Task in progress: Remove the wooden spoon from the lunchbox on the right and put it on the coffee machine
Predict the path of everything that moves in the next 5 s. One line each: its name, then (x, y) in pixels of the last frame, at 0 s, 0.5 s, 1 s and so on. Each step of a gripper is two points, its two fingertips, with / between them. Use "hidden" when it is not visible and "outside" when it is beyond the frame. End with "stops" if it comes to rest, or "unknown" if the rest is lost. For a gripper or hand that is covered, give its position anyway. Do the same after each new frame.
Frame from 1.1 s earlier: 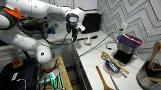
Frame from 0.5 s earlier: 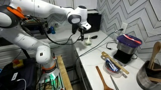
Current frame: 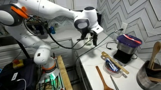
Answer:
light wooden spoon: (114, 62) (114, 62) (114, 62) (114, 62) (114, 62) (115, 62) (115, 63) (116, 63) (118, 62) (120, 55) (123, 41)
gripper: (96, 46)/(96, 40) (98, 47)/(99, 41) (101, 51)/(104, 45) (100, 55)/(106, 50) (100, 56)/(106, 50) (102, 56)/(107, 52) (105, 57)/(111, 53) (107, 59)/(112, 55) (109, 57)/(111, 56) (111, 52)/(112, 51) (111, 43)/(112, 42)

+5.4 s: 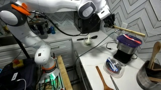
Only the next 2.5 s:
light wooden spoon: (126, 30) (132, 28) (138, 36) (136, 37) (133, 39) (131, 40)
gripper: (114, 28)/(114, 27) (120, 25)/(120, 25) (125, 33)/(126, 33) (124, 34)/(124, 33) (121, 36)/(122, 34) (119, 34)/(124, 27)

